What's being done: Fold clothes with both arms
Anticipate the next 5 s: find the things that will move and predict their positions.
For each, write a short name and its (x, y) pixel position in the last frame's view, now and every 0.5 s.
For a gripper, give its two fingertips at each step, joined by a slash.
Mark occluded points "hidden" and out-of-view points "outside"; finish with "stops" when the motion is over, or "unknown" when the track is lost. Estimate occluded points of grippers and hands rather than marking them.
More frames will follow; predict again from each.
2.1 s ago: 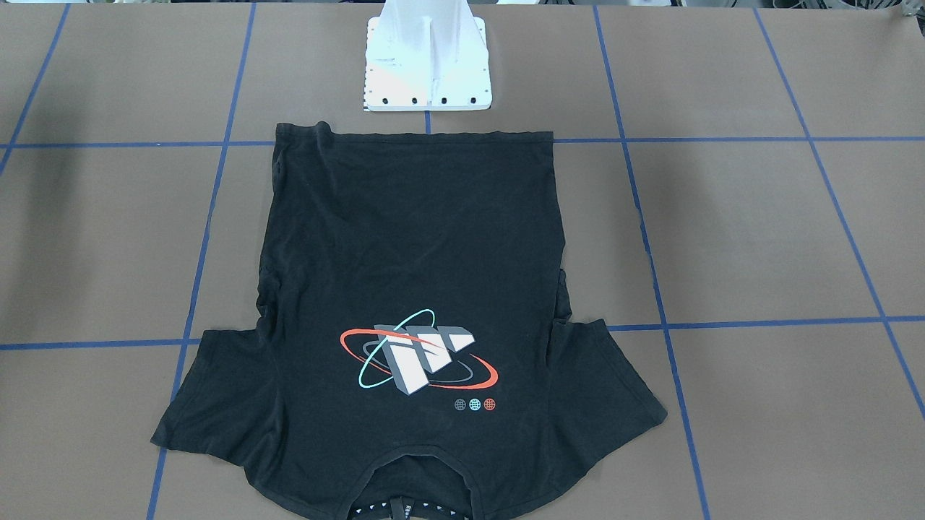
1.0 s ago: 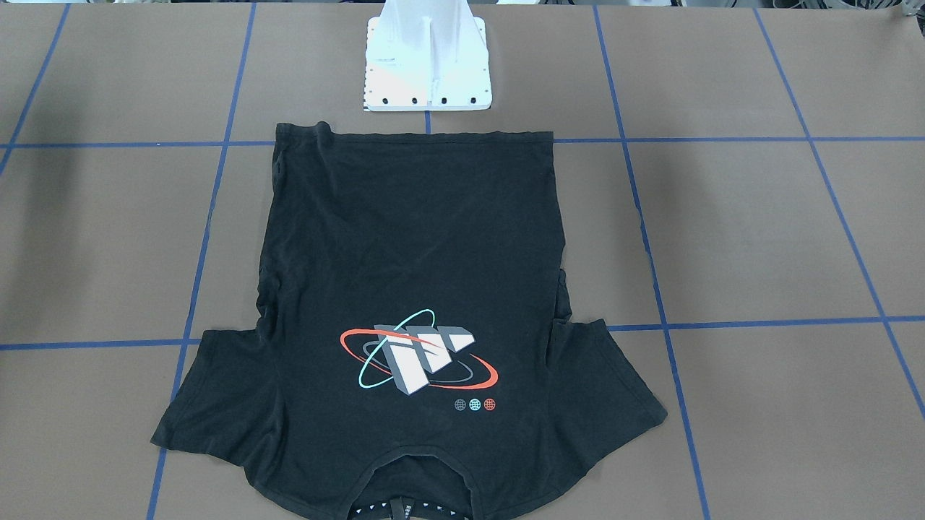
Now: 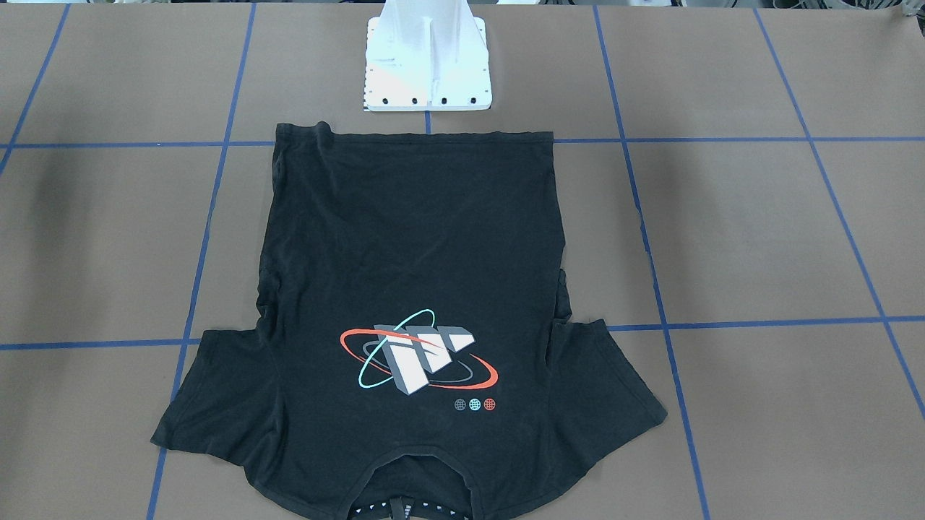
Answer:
robot's left gripper: outside outside outside outside/(921, 196) stops
robot's right gripper: outside (29, 343)/outside (116, 391)/(54, 409) (149, 425)/(94, 438) (164, 442)/(116, 451) (173, 438)/(131, 446) (162, 441)/(153, 443) (175, 436)/(174, 436) (199, 383)/(198, 383) (305, 369)/(305, 369) (344, 385)/(343, 385)

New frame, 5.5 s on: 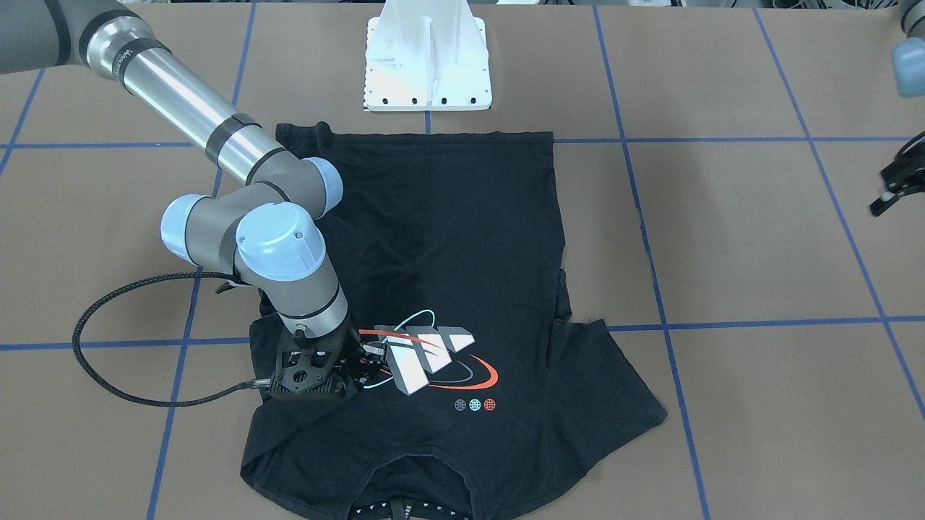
robot's left gripper: outside/(870, 215) (788, 323)/(730, 300) (714, 392)/(663, 370) (694, 407)/(660, 395) (671, 410)/(644, 403) (672, 416)/(646, 410) (671, 417)/(648, 411) (659, 417)/(657, 416) (629, 407)/(629, 407) (525, 373)/(525, 373) (504, 389)/(504, 389)
robot's right gripper: (359, 385)/(348, 385) (374, 336)/(323, 338) (323, 268)/(269, 272) (300, 251)/(247, 255) (295, 250)/(243, 254) (293, 251)/(240, 255) (289, 254)/(236, 258) (287, 255)/(234, 258) (282, 252)/(230, 255) (275, 246)/(222, 251) (270, 250)/(217, 254)

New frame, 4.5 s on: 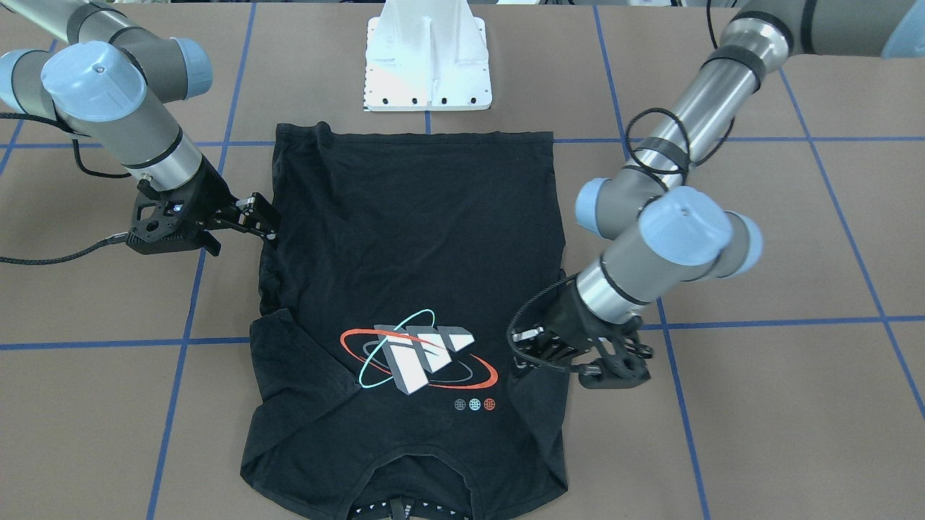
robot's left gripper: (519, 374)/(519, 374) (504, 391)/(504, 391) (505, 379)/(472, 379) (531, 322)/(483, 314) (551, 296)/(506, 284) (549, 294)/(504, 283) (554, 294)/(510, 283) (556, 293)/(512, 284) (558, 293)/(515, 284) stops
robot's right gripper: (274, 246)/(221, 251) (269, 250)/(216, 254) (273, 249)/(222, 248) (328, 209)/(287, 196) (321, 159)/(284, 141) (304, 142)/(275, 125) (296, 129)/(271, 115) stops

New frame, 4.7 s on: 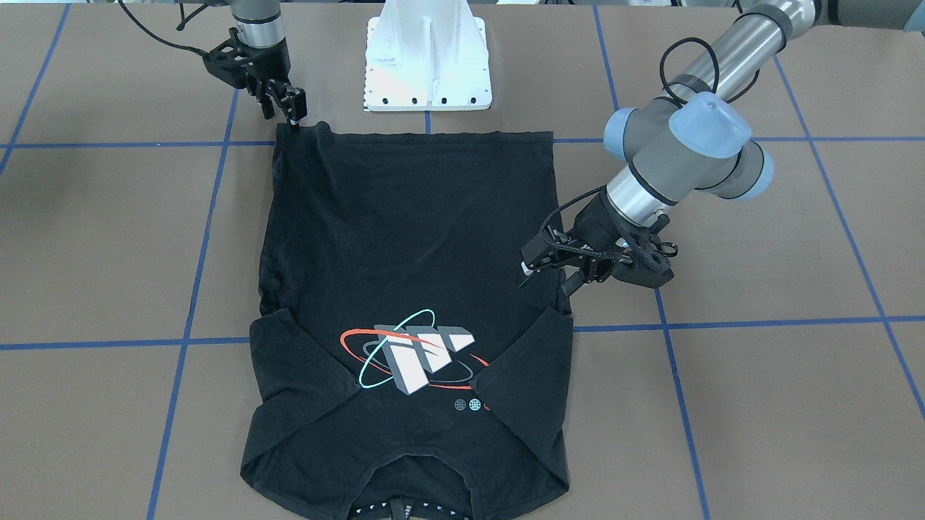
robot's left gripper: (562, 293)/(519, 284) (567, 296)/(524, 287) (569, 296)/(526, 288) (569, 295)/(526, 286) (592, 249)/(553, 239) (564, 170)/(534, 167) (549, 138)/(517, 143) (563, 138)/(533, 145) (561, 135)/(534, 141) (557, 134)/(533, 140) (547, 137)/(541, 139)
robot's right gripper: (295, 132)/(271, 119) (292, 134)/(270, 121) (284, 130)/(282, 128) (283, 128)/(283, 128) (277, 117)/(276, 116) (273, 110)/(273, 110) stops

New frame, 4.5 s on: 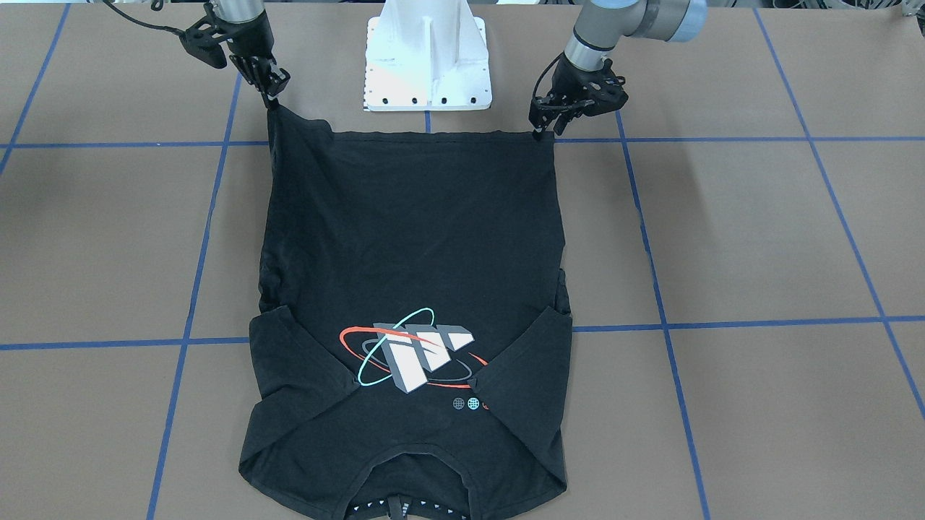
black printed T-shirt: (410, 322) (413, 315) (416, 307) (418, 303) (419, 307) (421, 310) (423, 317) (425, 331) (427, 346) (429, 353) (429, 355)
robot's left gripper: (556, 134)/(534, 140) (545, 138)/(543, 138) (554, 120)/(554, 120) (554, 84)/(554, 84) (546, 54)/(546, 54) (535, 93)/(534, 93) (589, 179)/(588, 179) (626, 236)/(626, 236) (633, 323)/(633, 323) (629, 382)/(629, 382) (663, 408)/(635, 416)
robot's right gripper: (274, 108)/(274, 108) (274, 108)/(274, 108) (276, 106)/(275, 106) (281, 90)/(280, 89) (279, 69)/(278, 69) (268, 100)/(267, 100) (258, 171)/(257, 171) (225, 242)/(224, 242) (238, 316)/(237, 315) (244, 367)/(243, 366) (263, 407)/(237, 383)

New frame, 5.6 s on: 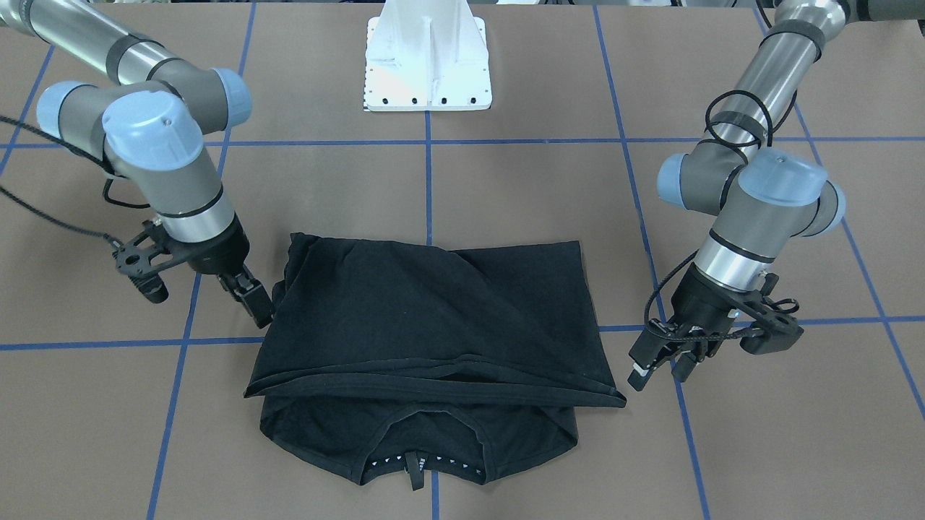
robot's left gripper: (675, 379)/(635, 386) (675, 375)/(635, 381) (676, 375)/(636, 381) (681, 373)/(641, 381) (687, 371)/(648, 379) (690, 369)/(652, 377) (694, 367)/(655, 375) (697, 368)/(659, 377) stops
robot's right gripper: (264, 323)/(233, 289) (278, 267)/(253, 239) (301, 242)/(277, 220) (310, 234)/(289, 217) (301, 224)/(301, 224) (293, 222)/(293, 222) (293, 231)/(290, 228) (305, 242)/(282, 223) (306, 246)/(284, 228) (306, 250)/(288, 235) (307, 252)/(294, 241)

